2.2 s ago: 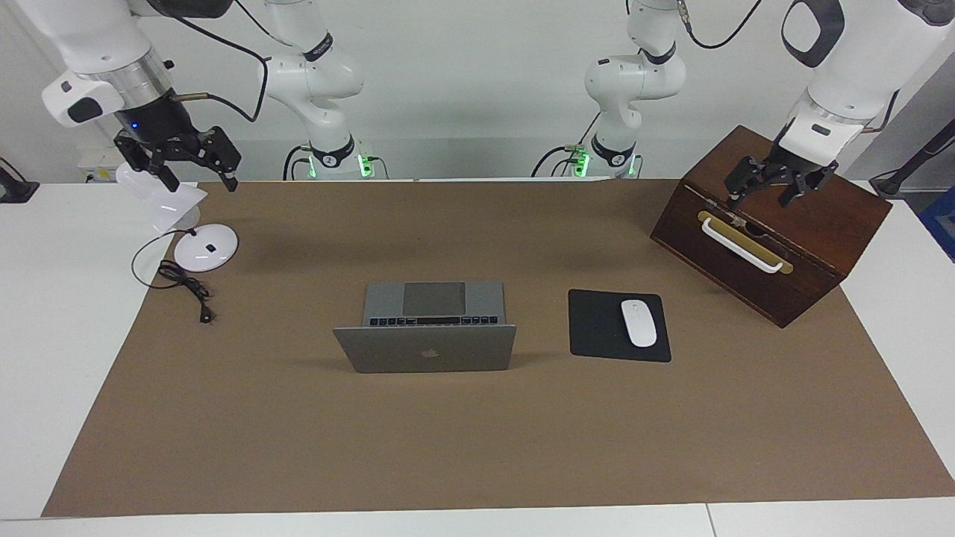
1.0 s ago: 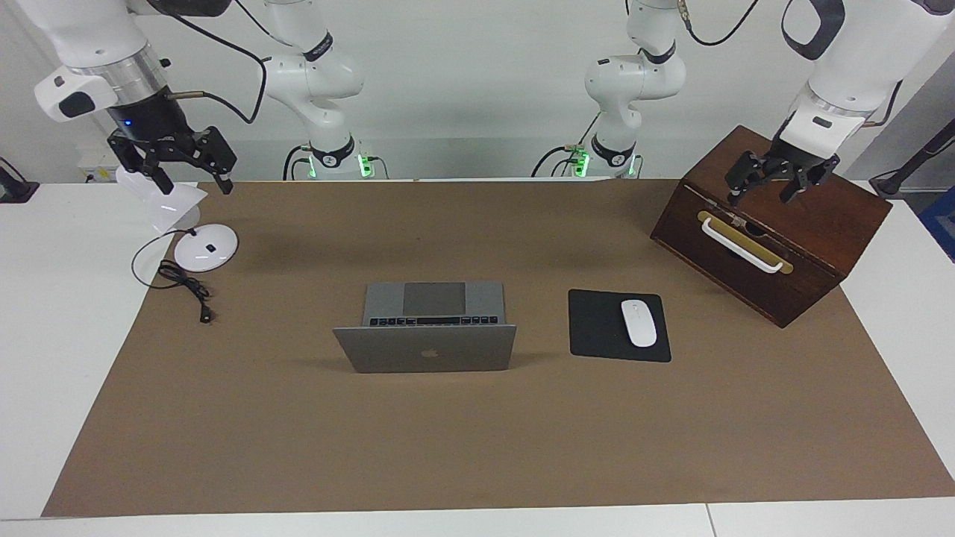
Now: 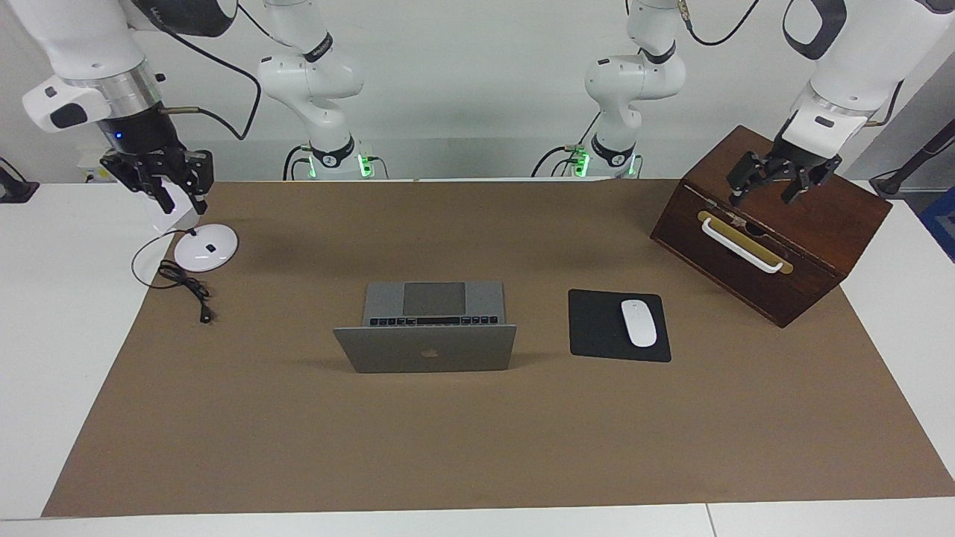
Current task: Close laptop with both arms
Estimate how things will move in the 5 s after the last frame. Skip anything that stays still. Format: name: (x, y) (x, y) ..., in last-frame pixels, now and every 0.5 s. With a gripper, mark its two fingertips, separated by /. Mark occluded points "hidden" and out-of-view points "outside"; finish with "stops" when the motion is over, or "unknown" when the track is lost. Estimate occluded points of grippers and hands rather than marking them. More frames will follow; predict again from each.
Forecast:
robot's left gripper: (737, 201)/(785, 198) (742, 204)/(776, 202) (750, 208)/(751, 208) (715, 229)/(716, 229) (649, 240)/(650, 240) (580, 236)/(580, 237) (547, 237)/(547, 237) (517, 254)/(517, 254) (510, 270)/(510, 270) (505, 280)/(506, 281) (493, 288)/(494, 288)
robot's right gripper: (170, 209)/(203, 210) (173, 281)/(174, 281) (166, 340)/(166, 340) (207, 385)/(208, 385) (292, 390)/(292, 390) (361, 377)/(362, 377) (386, 377)/(386, 377) (389, 380)/(389, 380) (391, 378)/(391, 378) (401, 368)/(402, 368) (401, 366)/(401, 366)

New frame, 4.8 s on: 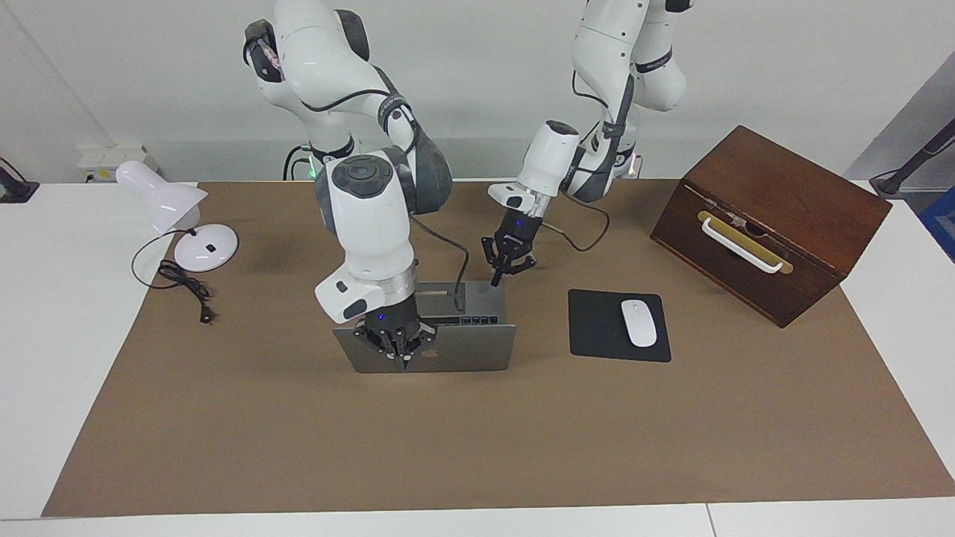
robot's right gripper: (401, 366)/(402, 366) (400, 364)/(401, 365) (406, 347)/(406, 347) (408, 319)/(409, 319) (411, 317)/(411, 317) (410, 317)/(411, 317) (410, 320)/(411, 320) (415, 320)/(415, 320) (416, 326)/(416, 326) stops

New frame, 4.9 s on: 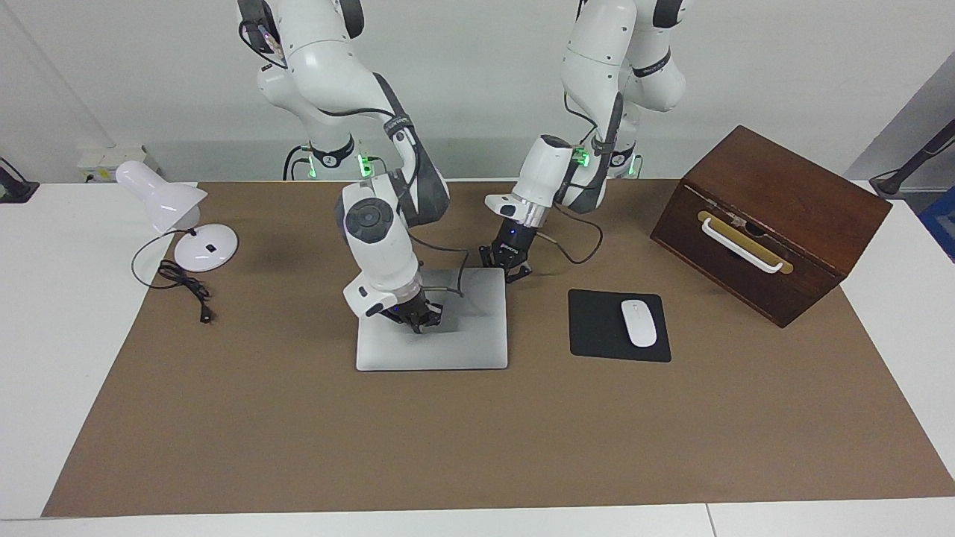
robot's left gripper: (491, 295)/(491, 295) (491, 295)/(491, 295) (495, 297)/(495, 297) (495, 297)/(496, 297) (496, 296)/(497, 296) (498, 287)/(499, 288) (502, 280)/(503, 280) (518, 266)/(518, 266) (532, 261)/(532, 261) (557, 257)/(557, 257) (589, 248)/(589, 248)
robot's right gripper: (418, 330)/(418, 330) (415, 315)/(416, 315) (384, 296)/(384, 296) (309, 277)/(309, 277) (221, 244)/(222, 244) (185, 229)/(229, 226) (169, 215)/(228, 215) (181, 215)/(241, 213) (191, 213)/(251, 210) (175, 213)/(236, 210) (164, 212)/(224, 209)

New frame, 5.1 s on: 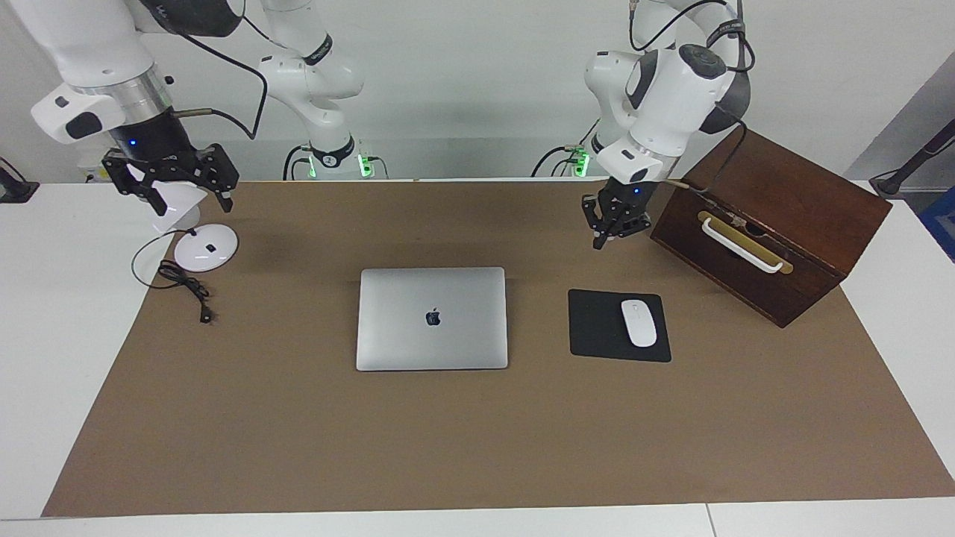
robot's left gripper: (597, 246)/(598, 246) (664, 228)/(664, 228) (728, 214)/(729, 214) (753, 209)/(764, 210) (739, 202)/(787, 205) (749, 187)/(799, 189) (745, 198)/(792, 196) (735, 207)/(781, 204) stops
robot's right gripper: (165, 212)/(226, 209) (170, 212)/(231, 209) (180, 213)/(239, 209) (186, 213)/(242, 210) (178, 213)/(234, 210) stops

